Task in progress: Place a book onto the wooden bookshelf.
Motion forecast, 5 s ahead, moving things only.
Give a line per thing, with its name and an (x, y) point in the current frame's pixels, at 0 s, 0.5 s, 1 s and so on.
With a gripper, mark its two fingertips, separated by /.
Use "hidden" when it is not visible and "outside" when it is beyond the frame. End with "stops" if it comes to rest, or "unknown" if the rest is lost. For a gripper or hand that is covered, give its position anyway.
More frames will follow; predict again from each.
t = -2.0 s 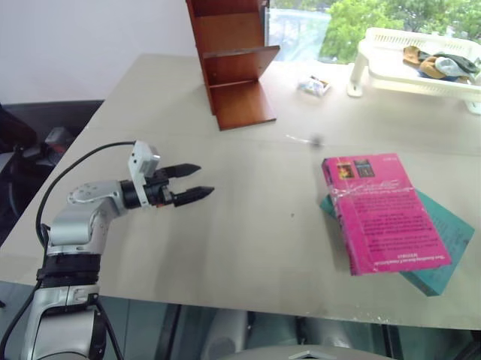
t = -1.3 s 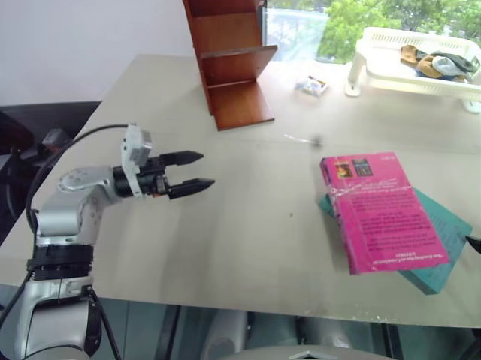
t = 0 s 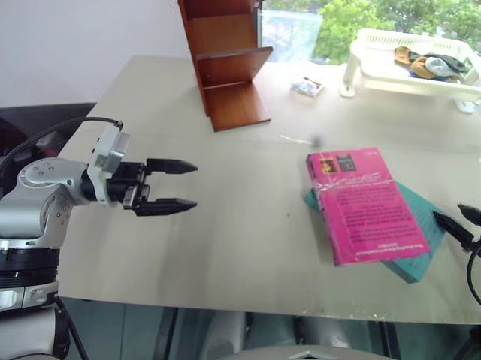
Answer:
pink book: (362, 206) (336, 201) (310, 196) (301, 193) (298, 191) (303, 191) (310, 191) (317, 190) (348, 135) (381, 59) (357, 43)
teal book: (377, 214) (352, 205) (327, 199) (319, 195) (316, 194) (321, 195) (328, 197) (333, 198) stops
left gripper: (198, 169)/(198, 204) (198, 169)/(198, 202) (200, 164)/(200, 199) (208, 177)/(208, 201) (218, 193)/(219, 203) (253, 188)/(254, 197) (279, 181)/(278, 196) (286, 186)/(283, 195) (311, 145)/(307, 147) (341, 78)/(339, 79) (337, 35)/(340, 51)
right gripper: (433, 211)/(457, 205) (395, 192)/(399, 193) (369, 181)/(374, 182) (404, 197)/(412, 186) (454, 222)/(467, 193) outside outside outside outside outside outside

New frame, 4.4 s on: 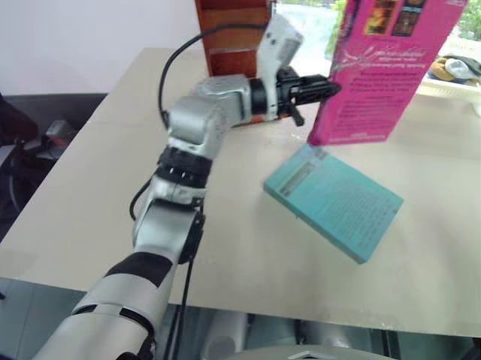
pink book: (386, 60) (363, 49) (332, 25) (295, 18) (285, 17) (284, 17) (266, 19) (256, 22) (250, 24) (252, 30) (256, 31)
teal book: (334, 200) (334, 199) (332, 197) (331, 196) (330, 195) (329, 195) (329, 195) (329, 195) (326, 194) stops
left gripper: (341, 88)/(336, 84) (339, 42)/(343, 58) (322, 12)/(324, 30) (290, 6)/(291, 24) (282, 7)/(282, 25) (281, 7)/(281, 26) (266, 9)/(267, 28) (257, 11)/(257, 30) (248, 8)/(249, 30) (237, 6)/(240, 30) (224, 1)/(229, 20)

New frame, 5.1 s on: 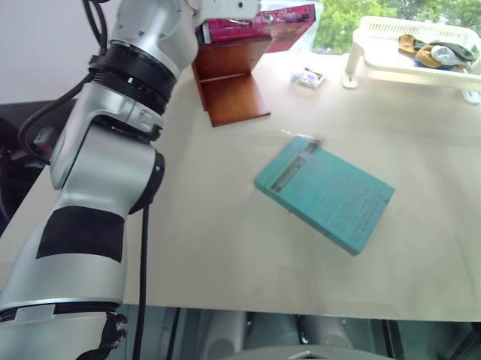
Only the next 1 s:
left gripper: (222, 0)/(226, 18) (213, 75)/(224, 96) (212, 150)/(228, 179)

